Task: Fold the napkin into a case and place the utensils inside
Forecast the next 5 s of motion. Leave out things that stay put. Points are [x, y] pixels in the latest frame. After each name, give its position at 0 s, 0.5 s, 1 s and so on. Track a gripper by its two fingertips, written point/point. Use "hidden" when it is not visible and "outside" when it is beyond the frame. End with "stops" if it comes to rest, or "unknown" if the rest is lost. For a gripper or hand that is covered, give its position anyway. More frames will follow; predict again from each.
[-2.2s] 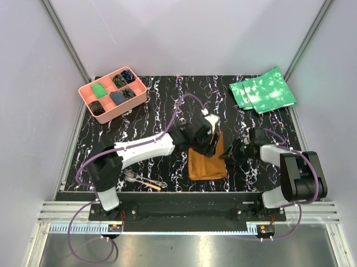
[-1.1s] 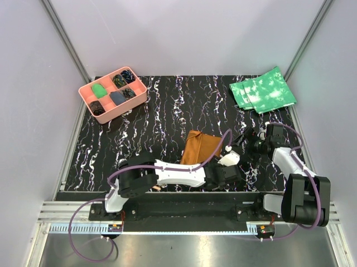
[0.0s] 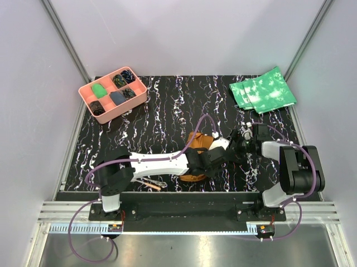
robot's left gripper: [213, 170]/[213, 170] [213, 173]/[214, 173] [200, 142]/[201, 142] [199, 146]/[200, 146] [202, 146]/[202, 146] [202, 146]/[202, 146] [194, 145]/[194, 145] [192, 151]/[192, 151] [191, 151]/[193, 151] [188, 149]/[199, 149] [188, 159]/[193, 159]
robot's right gripper: [216, 148]/[224, 158] [218, 150]/[220, 153] [220, 150]/[220, 150] [219, 149]/[219, 149] [208, 142]/[208, 142] [202, 145]/[202, 145] [201, 146]/[201, 146] [197, 147]/[197, 147] [197, 147]/[197, 147] [196, 147]/[196, 147] [194, 145]/[197, 147]

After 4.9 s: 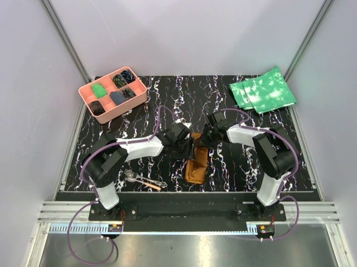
orange cloth napkin: [197, 159] [197, 160] [200, 162] [202, 163] [204, 164] stops
robot's left gripper: [187, 158]/[195, 159] [190, 160]/[192, 160] [195, 165]/[197, 165] [193, 163]/[198, 162] [179, 139]/[181, 139] [176, 137]/[178, 136] [174, 139]/[176, 138] [174, 139]/[175, 139] [173, 139]/[175, 139] [174, 140]/[176, 139] [184, 145]/[186, 144]
robot's right gripper: [195, 146]/[197, 147] [191, 139]/[201, 143] [194, 140]/[203, 141] [193, 142]/[198, 143] [195, 142]/[199, 142] [194, 145]/[200, 144] [195, 146]/[201, 144] [192, 143]/[199, 142] [192, 145]/[197, 143] [195, 144]/[195, 144] [195, 145]/[195, 145]

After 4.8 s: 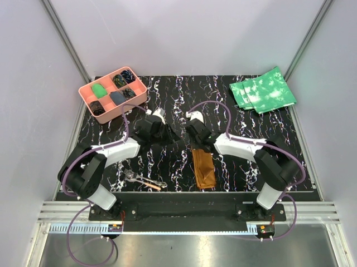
robot's left gripper: [178, 140]/[180, 139] [187, 146]/[188, 146] [194, 146]/[197, 147] [188, 148]/[192, 148] [192, 142]/[198, 140] [192, 146]/[198, 145] [193, 146]/[199, 145] [195, 147]/[200, 146] [198, 146]/[199, 146] stops
robot's right gripper: [195, 142]/[195, 142] [198, 148]/[198, 148] [201, 146]/[201, 146] [198, 148]/[198, 148] [195, 151]/[198, 150] [198, 151]/[200, 151] [201, 149]/[202, 149] [202, 152]/[202, 152] [202, 153]/[202, 153] [199, 153]/[203, 153] [198, 152]/[203, 152]

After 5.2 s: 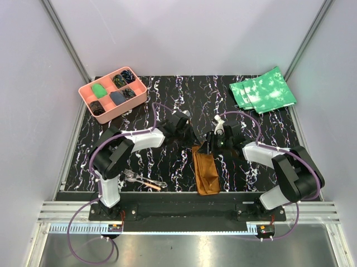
robot's left gripper: [200, 145]/[200, 145] [200, 146]/[200, 146] [200, 147]/[200, 147] [201, 146]/[201, 146] [200, 147]/[200, 147] [200, 147]/[200, 147] [200, 147]/[200, 147] [200, 146]/[200, 146] [191, 143]/[198, 140] [191, 146]/[194, 147] [193, 152]/[198, 154]
robot's right gripper: [198, 152]/[202, 152] [196, 154]/[200, 154] [195, 152]/[201, 152] [197, 153]/[203, 152] [196, 154]/[202, 153] [194, 153]/[201, 152] [196, 153]/[198, 153] [199, 152]/[199, 152] [200, 157]/[200, 157] [205, 154]/[205, 154] [204, 155]/[204, 155]

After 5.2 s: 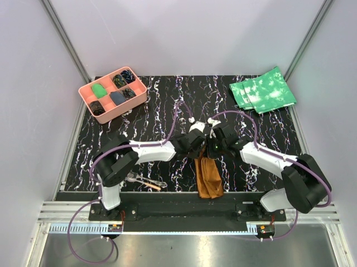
orange cloth napkin: [209, 172] [209, 172] [209, 173] [209, 174] [208, 175] [206, 171] [204, 167] [203, 166] [202, 164] stops
robot's left gripper: [193, 151]/[198, 152] [195, 151]/[196, 151] [195, 149]/[198, 151] [196, 149]/[199, 150] [198, 151]/[198, 151] [192, 144]/[192, 144] [194, 142]/[194, 142] [195, 142]/[195, 142] [195, 142]/[195, 142] [192, 142]/[192, 142] [190, 142]/[190, 142]
robot's right gripper: [204, 155]/[204, 155] [203, 157]/[203, 157] [202, 156]/[202, 156] [202, 159]/[202, 159] [202, 159]/[202, 159] [199, 152]/[199, 152] [197, 154]/[197, 154] [196, 150]/[196, 150] [194, 147]/[194, 147] [192, 144]/[192, 144] [188, 147]/[190, 147]

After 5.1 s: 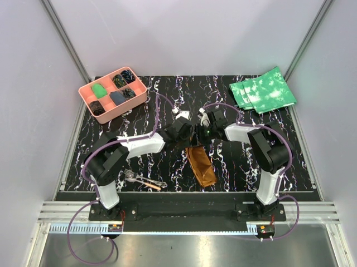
robot's right gripper: [188, 146]/[191, 147] [189, 147]/[195, 147] [196, 142]/[197, 142] [194, 141]/[194, 141] [190, 144]/[190, 144] [189, 146]/[189, 146] [190, 147]/[190, 147] [188, 150]/[188, 150] [193, 150]/[193, 150] [202, 164]/[202, 164] [203, 164]/[203, 164]

